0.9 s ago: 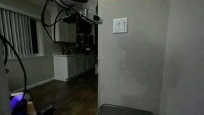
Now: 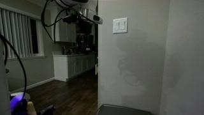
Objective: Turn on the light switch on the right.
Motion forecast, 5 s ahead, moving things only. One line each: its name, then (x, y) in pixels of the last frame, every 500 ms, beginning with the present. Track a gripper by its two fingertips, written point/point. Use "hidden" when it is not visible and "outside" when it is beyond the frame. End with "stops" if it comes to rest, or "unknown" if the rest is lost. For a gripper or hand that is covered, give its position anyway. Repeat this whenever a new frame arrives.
black robot gripper: (87, 54)/(79, 52) (87, 54)/(79, 52) (93, 53)/(84, 52) (100, 52)/(91, 51) (104, 46)/(98, 46) (103, 39)/(100, 38) (105, 33)/(104, 33) (113, 28)/(112, 28) (120, 24)/(119, 24) (123, 24)/(122, 24) (119, 29)/(118, 29)

